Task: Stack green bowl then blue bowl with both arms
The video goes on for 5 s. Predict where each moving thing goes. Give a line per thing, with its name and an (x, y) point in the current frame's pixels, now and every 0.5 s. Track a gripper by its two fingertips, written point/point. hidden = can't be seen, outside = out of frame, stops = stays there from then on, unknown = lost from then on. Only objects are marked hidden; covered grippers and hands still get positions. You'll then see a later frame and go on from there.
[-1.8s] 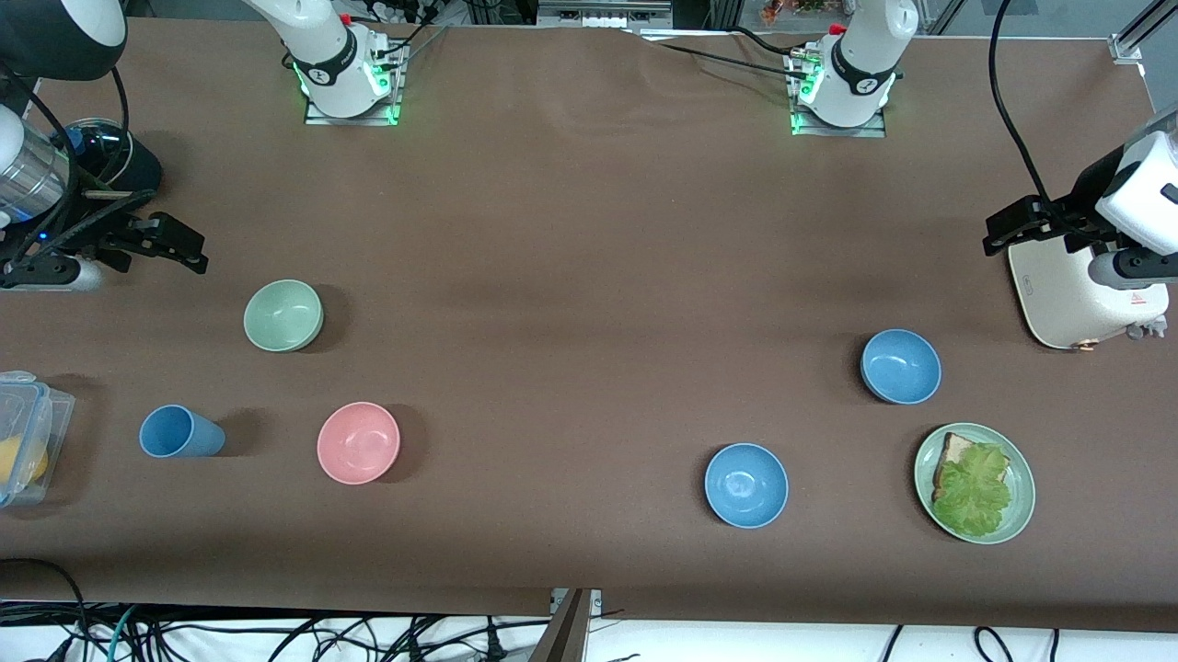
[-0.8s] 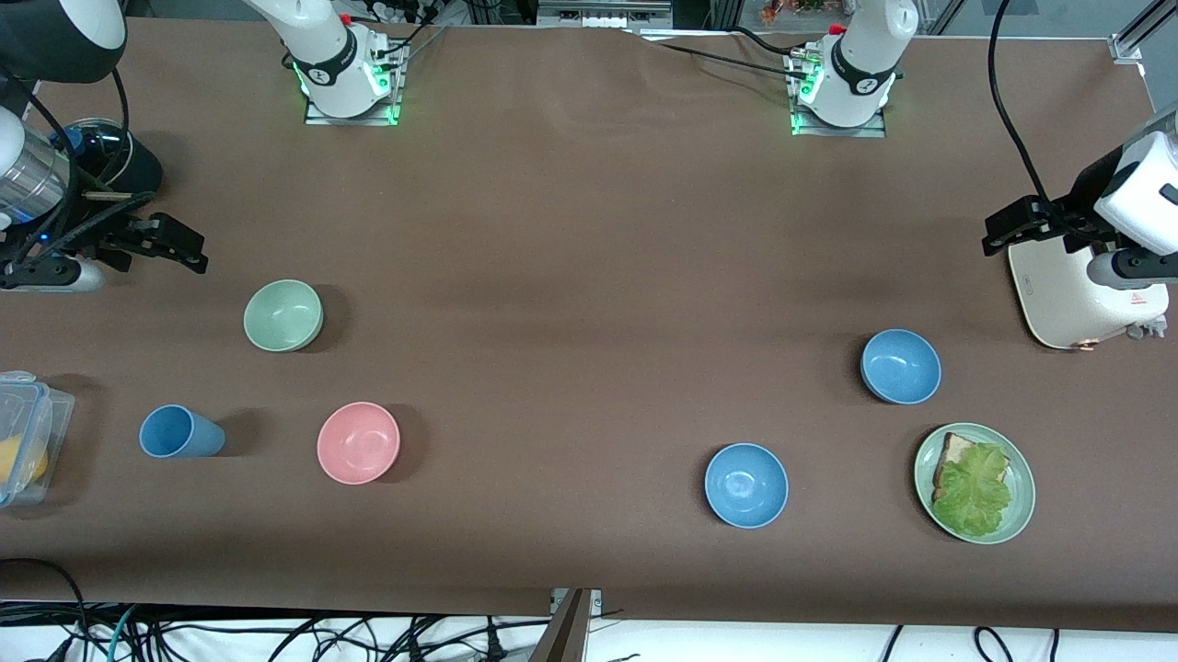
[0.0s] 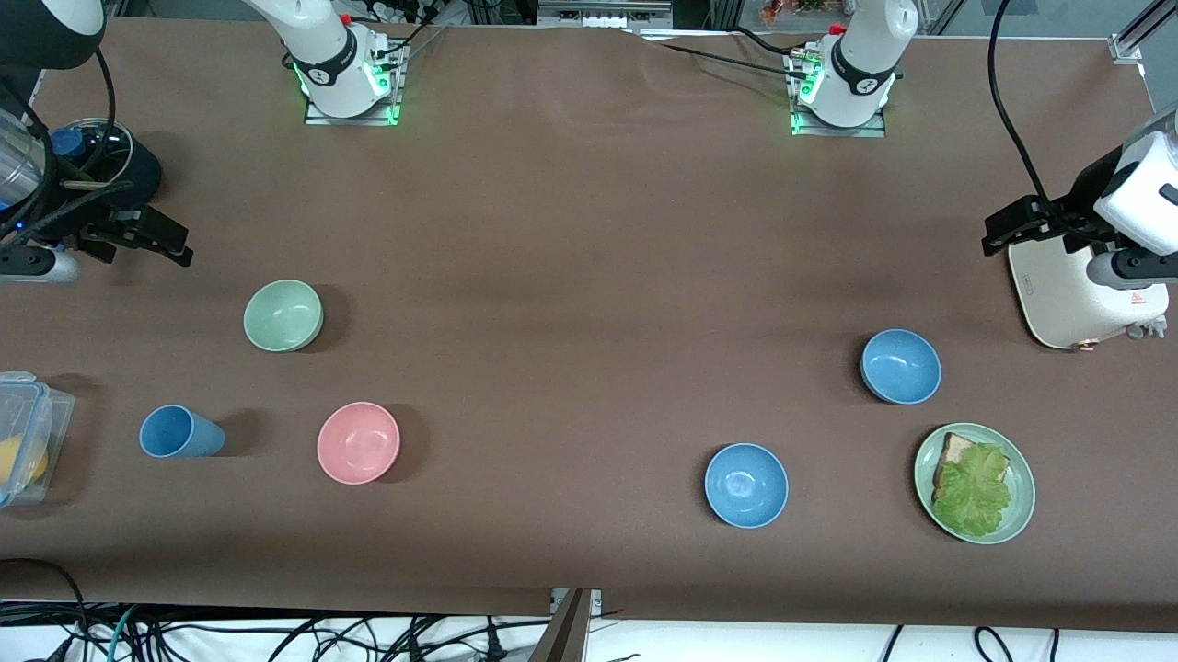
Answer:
green bowl: (283, 314) (283, 314) (283, 314) (283, 314) (283, 314) (283, 314) (283, 314) (283, 314) (284, 315) (291, 315) (319, 308)
robot's right gripper: (115, 257)/(186, 260) (108, 253)/(180, 256) (89, 247)/(161, 252) (97, 267)/(167, 274) (139, 292)/(206, 291) (161, 302)/(218, 300) (205, 303)/(255, 302) (225, 311)/(266, 311) (248, 312)/(266, 313) (252, 318)/(254, 318) (271, 315)/(272, 315)

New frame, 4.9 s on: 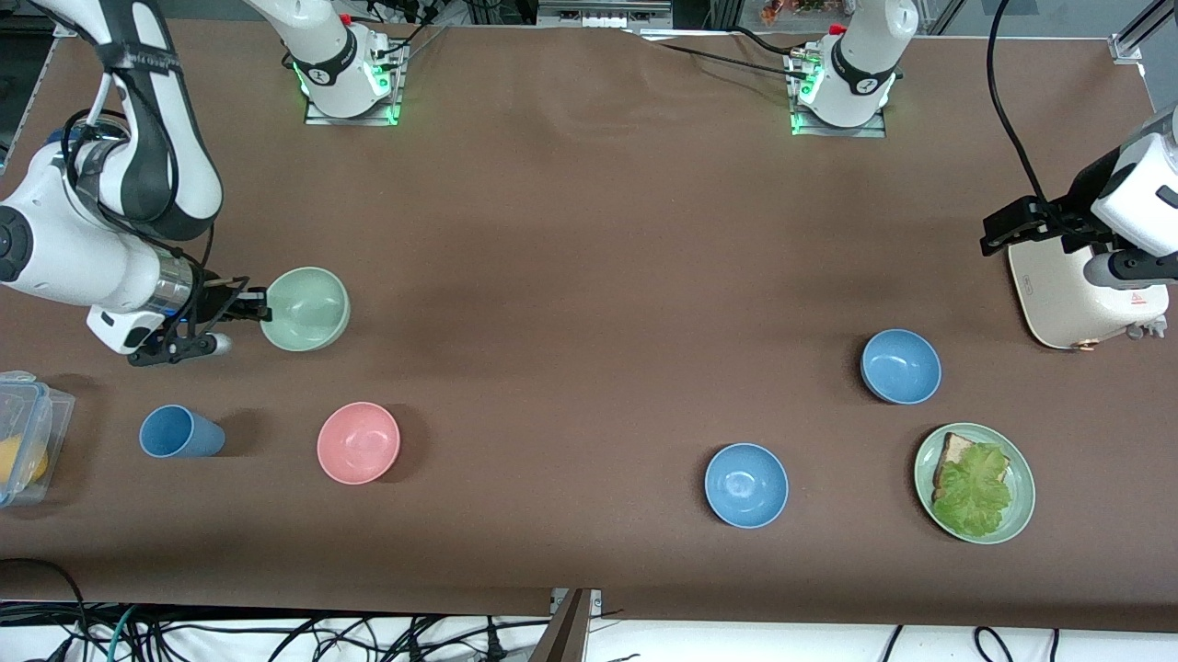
green bowl: (306, 309) (426, 298) (546, 287) (644, 279) (653, 283) (661, 288) stops
robot's left gripper: (986, 247)/(1060, 245) (986, 248)/(1059, 245) (985, 248)/(1059, 245) (985, 248)/(1059, 245) (985, 248)/(1059, 245) (985, 248)/(1059, 245) (985, 248)/(1059, 245) (985, 248)/(1059, 246) (985, 248)/(1059, 246) (985, 250)/(1059, 247) (1010, 271)/(1079, 266)
robot's right gripper: (265, 315)/(267, 315) (388, 297)/(390, 296) (554, 280)/(556, 280) (608, 275)/(610, 275) (629, 281)/(631, 281) (616, 285)/(635, 290) (578, 286)/(625, 299) (505, 303)/(557, 319) (404, 320)/(461, 329) (338, 332)/(397, 333) (279, 318)/(342, 320)

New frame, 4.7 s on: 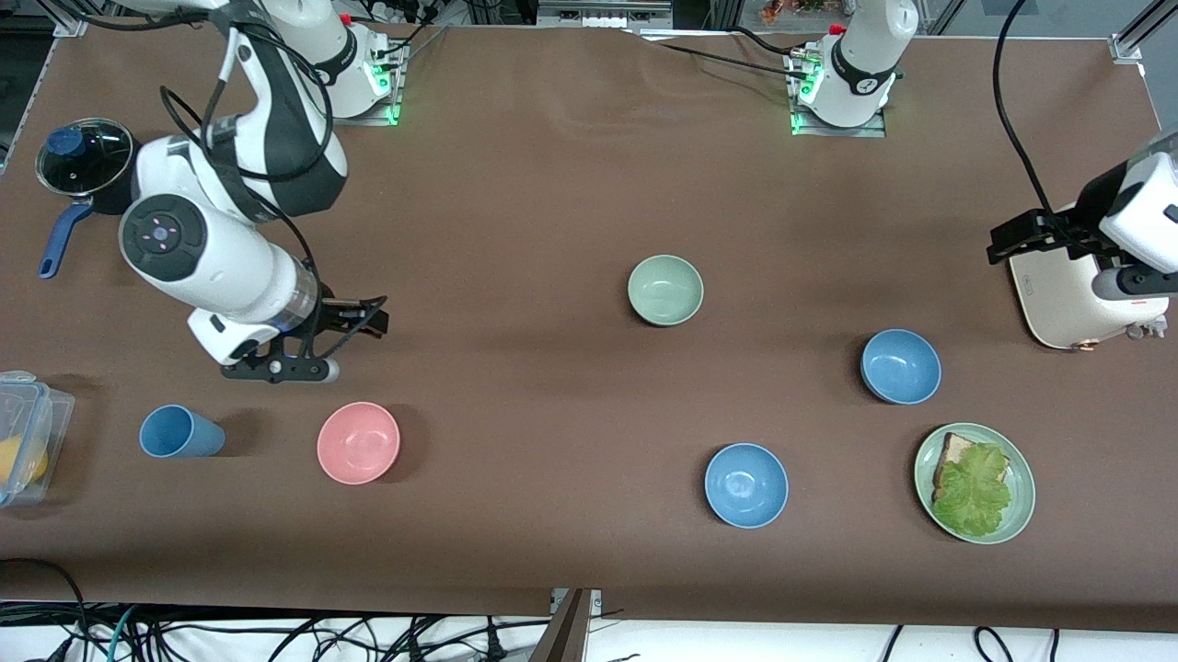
blue bowl: (900, 366) (900, 366) (900, 366) (900, 366) (900, 366) (897, 361) (893, 350) (795, 308) (730, 287) (700, 283) (670, 280)
robot's left gripper: (993, 256)/(1065, 251) (986, 298)/(1050, 296) (952, 362)/(1005, 374) (926, 367)/(976, 380) (918, 362)/(950, 371) (922, 367)/(925, 368) (928, 363)/(931, 364) (835, 320)/(838, 321) (734, 283)/(737, 284) (703, 290)/(706, 291) (698, 291)/(701, 292)
robot's right gripper: (317, 330)/(377, 332) (247, 296)/(312, 298) (172, 222)/(241, 224) (159, 219)/(224, 221) (137, 205)/(204, 207) (121, 214)/(188, 217) (115, 220)/(184, 225) stops

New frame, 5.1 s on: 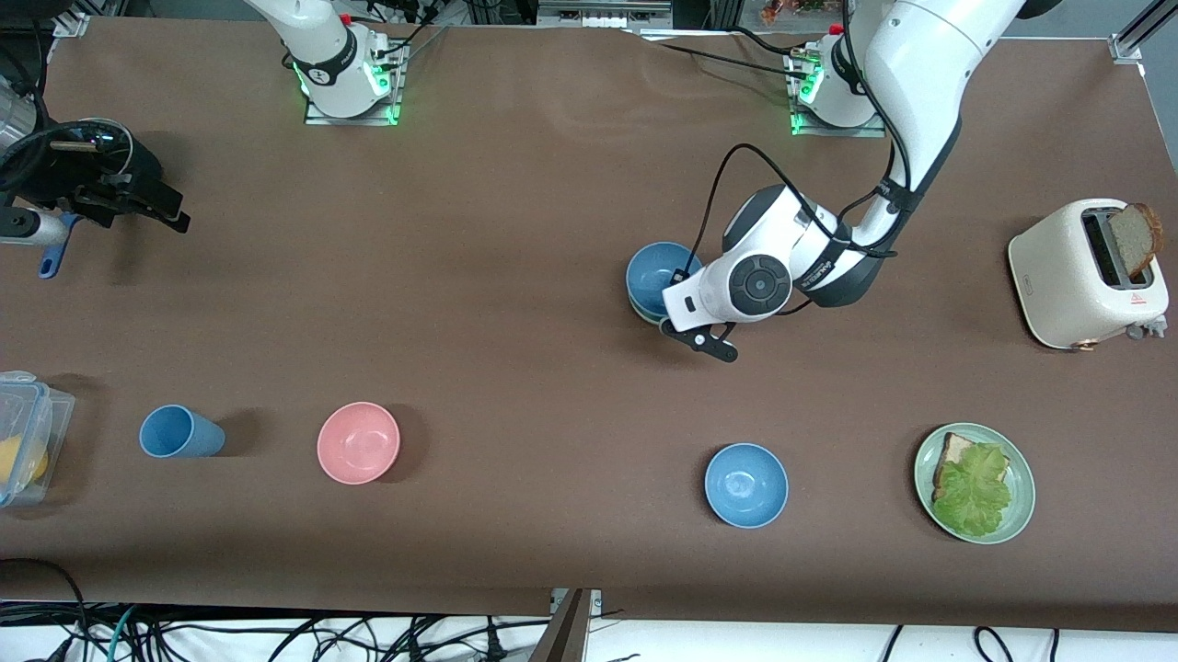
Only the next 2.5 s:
robot's left gripper: (696, 291)/(699, 292) (685, 288)/(707, 296) (718, 291)/(772, 304) (769, 306)/(829, 315) (850, 289)/(918, 296) (935, 280)/(1009, 290)

